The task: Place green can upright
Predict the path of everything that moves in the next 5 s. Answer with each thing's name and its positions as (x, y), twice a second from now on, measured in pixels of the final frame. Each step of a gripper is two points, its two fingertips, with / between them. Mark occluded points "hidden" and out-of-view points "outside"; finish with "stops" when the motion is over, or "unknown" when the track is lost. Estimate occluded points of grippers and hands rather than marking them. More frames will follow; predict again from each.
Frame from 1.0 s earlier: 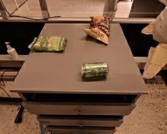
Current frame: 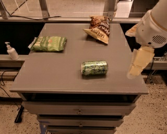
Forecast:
green soda can: (94, 68) (95, 69) (95, 70) (95, 69) (94, 68) (95, 66) (98, 60) (100, 53) (102, 49) (102, 48) (102, 46)
robot gripper: (131, 77)/(126, 34) (114, 80)/(110, 38) (100, 82)/(97, 43) (95, 86)/(92, 49) (92, 83)/(90, 57) (90, 76)/(90, 60) (92, 67)/(93, 53) (94, 59)/(96, 46) (96, 54)/(97, 42) (95, 51)/(97, 39) (96, 48)/(98, 38)

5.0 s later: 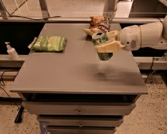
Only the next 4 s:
green soda can: (102, 46) (106, 49) (110, 53) (113, 57) (114, 58) (116, 59) (117, 60) (118, 61) (119, 61)
robot gripper: (96, 48)/(98, 38) (101, 52)/(102, 40) (104, 56)/(106, 44) (107, 59)/(109, 48) (109, 60)/(111, 50) (111, 62)/(114, 50) (115, 66)/(118, 48) (119, 71)/(123, 45) (132, 68)/(136, 37)

